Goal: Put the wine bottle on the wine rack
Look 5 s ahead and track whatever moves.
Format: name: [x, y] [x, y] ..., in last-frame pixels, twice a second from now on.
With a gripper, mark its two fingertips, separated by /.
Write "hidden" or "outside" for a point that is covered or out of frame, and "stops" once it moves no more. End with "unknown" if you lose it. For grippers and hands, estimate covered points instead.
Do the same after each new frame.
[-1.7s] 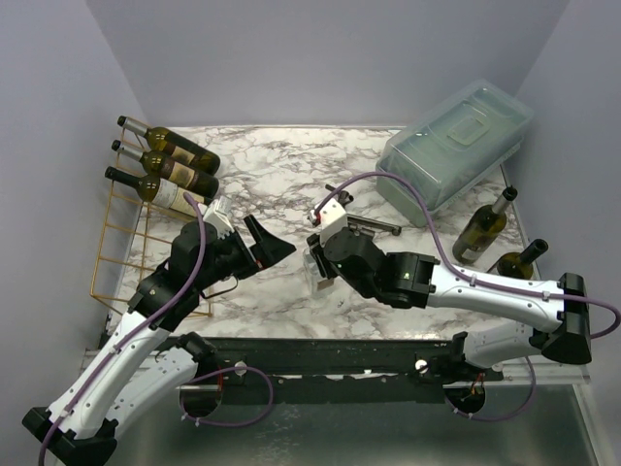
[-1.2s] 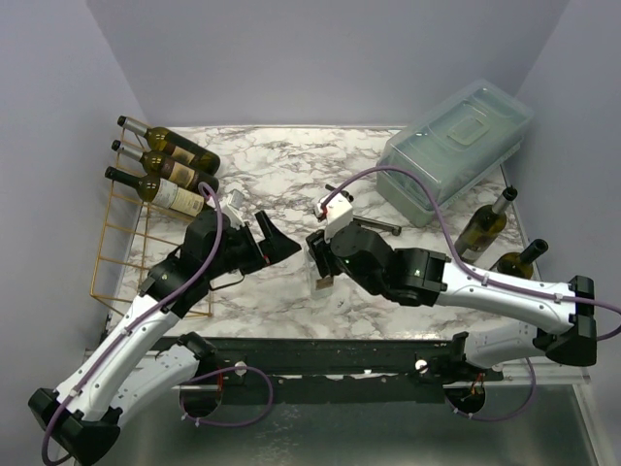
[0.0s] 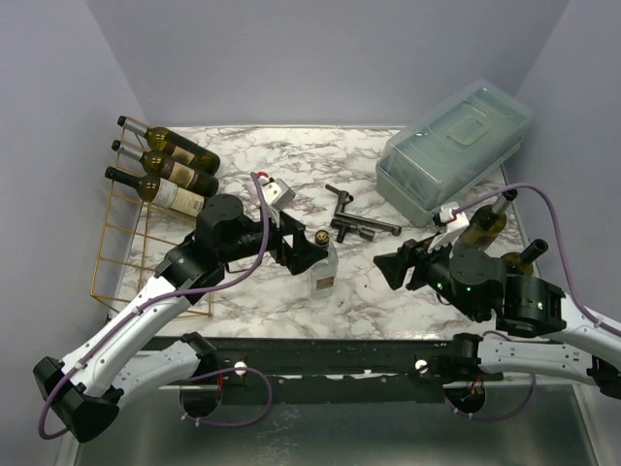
clear glass bottle: [323, 268] [323, 268] [323, 268] [322, 269] [311, 267] [275, 257] [212, 224] [194, 216] [182, 216] [174, 217] [168, 223]
robot's left gripper: [306, 228]/[328, 252] [323, 239]/[340, 261] [315, 234]/[334, 250] [320, 235]/[331, 243] [306, 230]/[315, 234] [269, 219]/[280, 222] [191, 196]/[202, 192] [167, 195]/[176, 188] [149, 197]/[157, 189] [146, 203]/[154, 195] [134, 210]/[140, 201]
robot's right gripper: [376, 256]/[397, 248] [378, 256]/[402, 249] [375, 257]/[399, 251] [375, 259]/[401, 252] [370, 261]/[400, 254] [367, 262]/[398, 254] [366, 262]/[397, 254] [363, 263]/[395, 256] stops

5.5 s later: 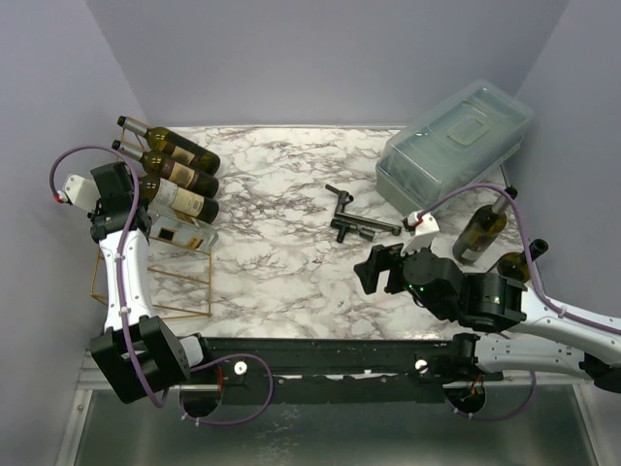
green wine bottle with silver neck: [482, 229] [482, 229] [482, 229] [482, 229] [482, 229] [482, 229] [482, 229] [482, 229] [482, 229] [482, 229] [452, 222]
robot's left gripper: [130, 215]/[134, 206] [129, 217]/[133, 207] [129, 227]/[137, 208] [128, 237]/[142, 206] [156, 222]/[176, 191] [229, 219]/[259, 202] [243, 176]/[280, 173] [254, 183]/[288, 188] [252, 190]/[284, 200] [248, 191]/[279, 205] [257, 193]/[286, 206]
robot's right gripper: [356, 265]/[389, 257] [354, 267]/[387, 258] [353, 268]/[385, 260] [350, 267]/[382, 258] [344, 257]/[378, 246] [337, 225]/[377, 215] [402, 145]/[444, 152] [475, 159]/[518, 174] [490, 184]/[522, 197] [497, 192]/[514, 199] [473, 191]/[484, 194]

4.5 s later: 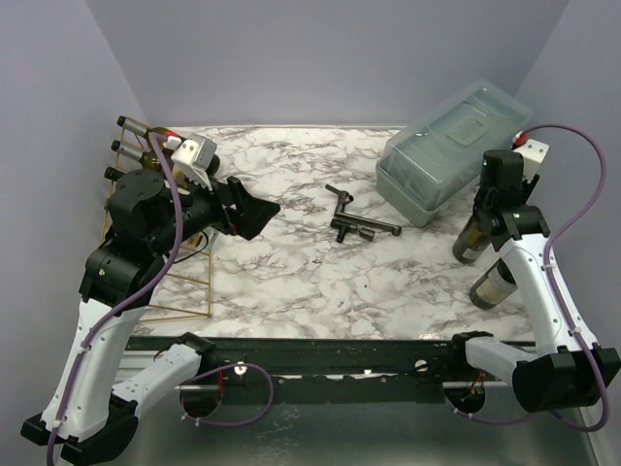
green wine bottle with silver neck: [482, 229] [452, 222] [403, 240] [365, 262] [355, 264] [352, 265] [347, 268] [339, 272] [331, 273] [283, 238] [227, 230]
robot's left gripper: [248, 191]/[279, 205] [256, 193]/[286, 206] [296, 217]/[318, 215] [340, 234]/[365, 240] [364, 228]/[393, 251] [372, 225]/[388, 239] [382, 229]/[388, 233] [370, 232]/[377, 238] [351, 231]/[358, 236] [283, 186]/[292, 187] [211, 177]/[220, 175]
robot's right gripper: [496, 192]/[514, 199] [474, 191]/[485, 194] [417, 206]/[425, 206] [390, 214]/[395, 215] [386, 214]/[390, 215] [386, 217]/[389, 218] [385, 221]/[388, 222] [384, 218]/[390, 222] [399, 198]/[411, 206] [407, 197]/[420, 207] [400, 207]/[412, 217]

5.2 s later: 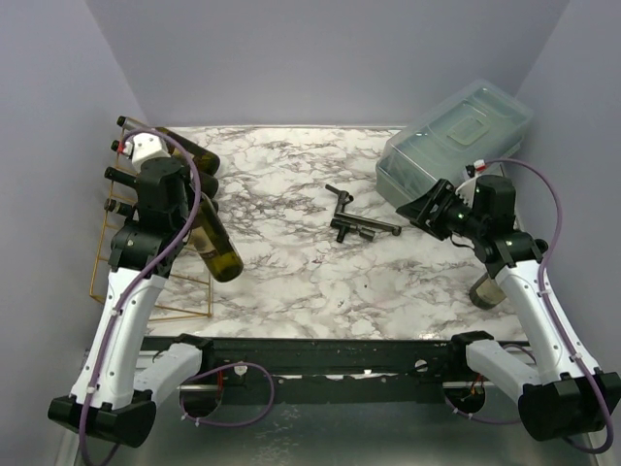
green wine bottle with silver neck: [207, 230] [192, 234] [177, 239] [164, 244] [162, 247] [160, 250] stops
robot's left gripper: [178, 185]/[187, 181] [144, 200]/[151, 193] [132, 208]/[139, 200] [123, 224]/[129, 216] [128, 233]/[133, 225] [125, 239]/[129, 231] [123, 246]/[129, 230] [123, 249]/[134, 224] [146, 229]/[167, 197] [207, 203]/[235, 190] [227, 203]/[255, 201]
robot's right gripper: [399, 210]/[411, 220] [397, 214]/[410, 223] [396, 215]/[408, 224] [396, 217]/[408, 226] [395, 218]/[408, 227] [395, 219]/[407, 228] [395, 219]/[407, 227] [403, 198]/[417, 204] [438, 187]/[461, 193] [508, 195]/[545, 215] [519, 219]/[558, 245]

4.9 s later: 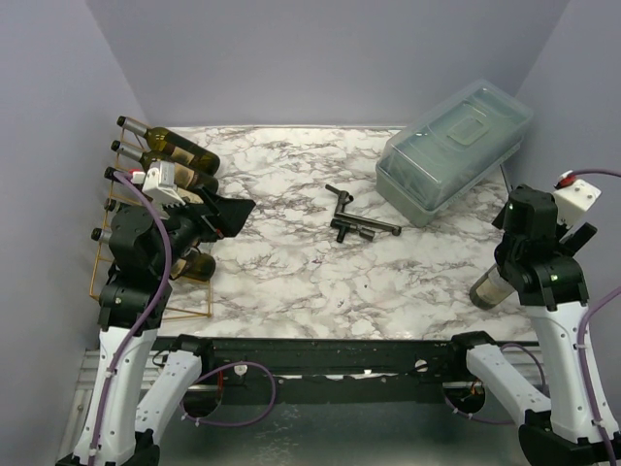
green wine bottle with dark neck: [506, 277] [494, 268] [472, 260] [393, 257] [367, 267] [355, 272] [355, 280] [349, 287] [298, 273] [243, 262] [194, 256]
robot's left gripper: [226, 204]/[253, 200] [228, 203]/[255, 203] [235, 202]/[260, 198] [314, 226]/[333, 224] [354, 239]/[382, 253] [362, 241]/[390, 261] [367, 235]/[395, 254] [380, 238]/[387, 242] [308, 227]/[317, 229] [195, 216]/[205, 212] [152, 221]/[160, 215]
robot's right gripper: [521, 214]/[561, 240] [518, 229]/[544, 249] [489, 225]/[501, 229] [408, 217]/[416, 217] [390, 218]/[396, 216] [382, 218]/[387, 216] [374, 225]/[379, 223] [370, 226]/[375, 224] [370, 198]/[389, 201] [366, 207]/[385, 214] [367, 213]/[385, 219]

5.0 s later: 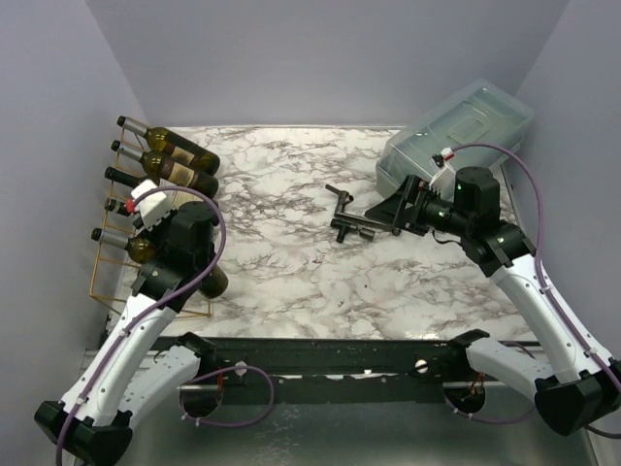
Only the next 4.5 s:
green wine bottle with dark neck: [190, 255] [167, 269] [162, 281] [160, 285] [159, 286] stops
robot's left gripper: [150, 222]/[158, 216] [116, 247]/[123, 238] [116, 255]/[123, 246] [116, 264]/[122, 255] [117, 271]/[122, 262] [116, 278]/[120, 268] [118, 280]/[123, 264] [111, 276]/[122, 245] [114, 235]/[138, 204] [189, 147]/[228, 145]
robot's right gripper: [367, 213]/[386, 219] [368, 215]/[386, 221] [368, 215]/[386, 221] [369, 218]/[388, 224] [369, 219]/[388, 225] [369, 221]/[388, 228] [369, 222]/[387, 228] [372, 217]/[391, 221] [403, 190]/[430, 190] [480, 182]/[517, 185]

